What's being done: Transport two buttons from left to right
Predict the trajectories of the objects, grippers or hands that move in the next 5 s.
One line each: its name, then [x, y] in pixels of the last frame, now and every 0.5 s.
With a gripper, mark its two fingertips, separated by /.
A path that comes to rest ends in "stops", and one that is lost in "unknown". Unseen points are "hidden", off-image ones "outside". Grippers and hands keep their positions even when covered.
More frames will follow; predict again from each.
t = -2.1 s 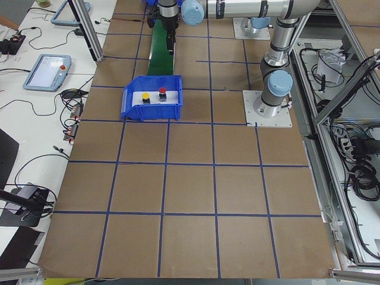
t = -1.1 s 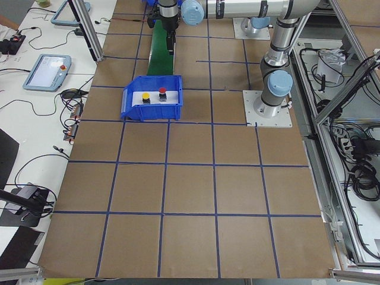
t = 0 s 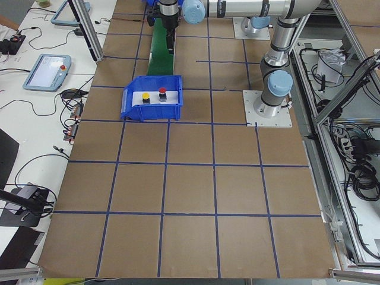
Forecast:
yellow push button: [146, 98] [146, 98] [146, 98] [146, 98] [146, 98] [146, 98] [146, 95] [145, 90] [144, 72] [149, 66] [154, 64]
robot's left gripper: [171, 54]/[173, 42] [177, 54]/[178, 43] [165, 62]/[167, 50] [143, 83]/[144, 70] [140, 97]/[141, 85] [145, 103]/[147, 92] [146, 102]/[146, 97] [144, 94]/[144, 90] [142, 76]/[144, 72] [149, 63]/[152, 60] [152, 66]/[157, 63]

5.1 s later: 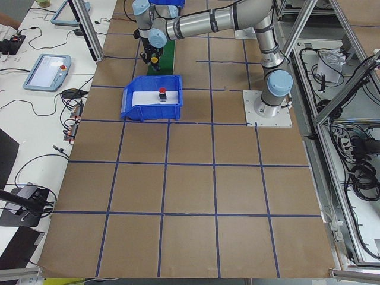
robot's left gripper: [152, 66]/[157, 64] [152, 65]/[157, 64] [148, 62]/[161, 58] [146, 58]/[160, 53] [154, 57]/[166, 48] [167, 52]/[174, 41] [170, 65]/[174, 53] [161, 80]/[164, 68] [159, 87]/[161, 75] [155, 94]/[156, 82] [156, 97]/[156, 85]
robot's right gripper: outside outside outside outside outside outside outside [177, 5]/[166, 1] [176, 6]/[163, 5] [174, 1]/outside [173, 4]/[161, 3]

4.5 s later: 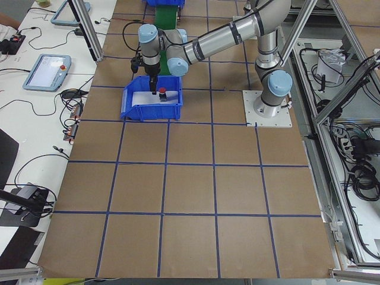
red push button: [163, 94] [163, 94] [163, 94] [163, 94] [163, 94] [161, 92] [157, 87] [157, 74] [157, 65] [156, 64] [156, 62]
robot's left gripper: [155, 94]/[156, 82] [156, 97]/[156, 85] [160, 99]/[160, 87] [163, 100]/[161, 89] [163, 99]/[162, 91] [162, 97]/[161, 92] [159, 92]/[158, 87] [156, 77]/[156, 72] [154, 64]/[156, 59] stops
robot's right gripper: [174, 1]/outside [173, 5]/[161, 4] [173, 5]/[161, 4] [173, 4]/[161, 3] [173, 3]/[161, 2] [173, 3]/[160, 2] [172, 5]/[160, 4] [172, 7]/[160, 6] stops

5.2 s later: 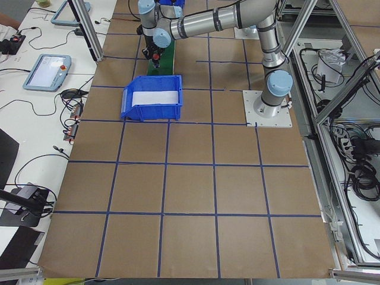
red push button: [156, 61] [157, 63] [157, 64] [157, 62] [158, 61] [158, 59] [158, 58] [158, 56] [158, 54] [159, 52] [159, 51]
robot's left gripper: [153, 63]/[158, 60] [154, 64]/[160, 62] [154, 66]/[163, 62] [152, 61]/[164, 56] [153, 54]/[165, 47] [167, 52]/[174, 41] [176, 47]/[179, 34] [178, 47]/[180, 35] [178, 49]/[179, 37] stops

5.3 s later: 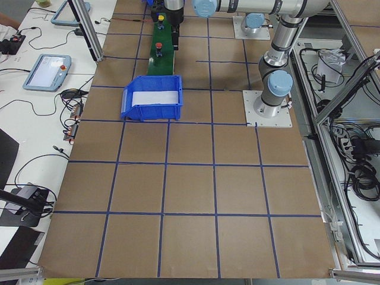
red push button: [159, 50] [159, 48] [159, 47] [160, 45] [160, 44] [160, 42] [160, 41] [160, 39] [160, 38] stops
robot's right gripper: [170, 11]/[158, 10] [170, 12]/[158, 11] [170, 12]/[157, 11] [169, 12]/[157, 11] [169, 12]/[157, 11] [169, 13]/[157, 12] [167, 13]/[155, 12] [167, 14]/[155, 13] [166, 14]/[156, 14] [162, 12]/[158, 12] outside

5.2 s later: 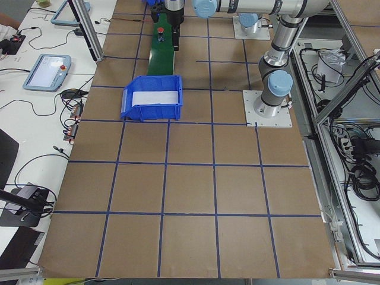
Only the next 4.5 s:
red push button: [160, 34] [161, 33] [161, 32] [161, 31] [161, 29] [161, 28] [161, 27] [161, 25] stops
robot's right gripper: outside outside outside outside outside outside outside outside [167, 7]/[155, 6] [168, 11]/[156, 10]

